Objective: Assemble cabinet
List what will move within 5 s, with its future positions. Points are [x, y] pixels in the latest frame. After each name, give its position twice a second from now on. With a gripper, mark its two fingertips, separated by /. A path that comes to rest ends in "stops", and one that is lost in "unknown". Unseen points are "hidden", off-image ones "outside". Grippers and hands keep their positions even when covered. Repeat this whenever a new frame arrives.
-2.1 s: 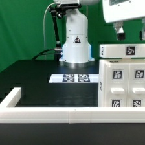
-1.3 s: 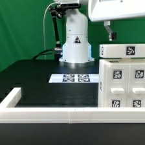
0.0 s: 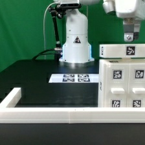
gripper: [129, 41]/[136, 40] [131, 39]/[126, 39] [131, 47]/[120, 45] [126, 50]/[118, 48] [122, 50]/[120, 48] [117, 50]/[127, 49] [114, 49]/[132, 50] [114, 50]/[138, 50] [120, 50]/[143, 50] [123, 50]/[143, 50] [131, 49]/[143, 49]

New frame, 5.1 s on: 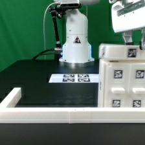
gripper: [131, 49]/[144, 49] [127, 38]/outside [125, 41]/outside [122, 41]/outside [123, 40]/outside [124, 40]/[144, 39] [127, 44]/[126, 43] [127, 50]/[117, 48] [122, 51]/[116, 50] [118, 51]/[119, 50] [114, 50]/[127, 51]

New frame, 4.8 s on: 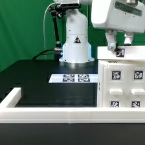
white cabinet top: [124, 53] [125, 53] [126, 53] [126, 52] [126, 51] [125, 51] [126, 52] [123, 55] stops
gripper: [115, 50]/[124, 51] [113, 50]/[132, 51] [113, 50]/[135, 51] [118, 50]/[141, 50] [123, 50]/[142, 49] [127, 50]/[138, 49] [135, 50]/[135, 49] [135, 47]/[138, 45] [132, 44]/[144, 42] [126, 40]/outside [121, 40]/outside

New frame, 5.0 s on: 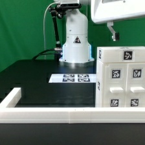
white cabinet top: [123, 55] [123, 55] [123, 55] [123, 55] [123, 55] [123, 55] [123, 55] [123, 55] [125, 55] [127, 55] [127, 54]
gripper: [121, 40]/outside [121, 40]/outside [126, 42]/outside [128, 42]/[138, 40] [133, 47]/[126, 43] [126, 54]/[118, 49] [122, 54]/[117, 50] [118, 54]/[121, 51] [115, 52]/[131, 51] [115, 51]/[136, 51] [116, 51]/[140, 52]

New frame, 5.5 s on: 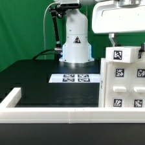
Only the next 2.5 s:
white cabinet top: [126, 54] [125, 54] [126, 53] [127, 51] [122, 53] [119, 55]
white cabinet body with doors: [125, 85] [125, 84] [125, 84] [124, 83] [120, 85] [118, 85]
gripper: [120, 51]/[142, 51] [122, 52]/[140, 51] [129, 51]/[138, 51] [136, 51]/[136, 51] [138, 51]/[137, 52] [138, 51]/[138, 52]

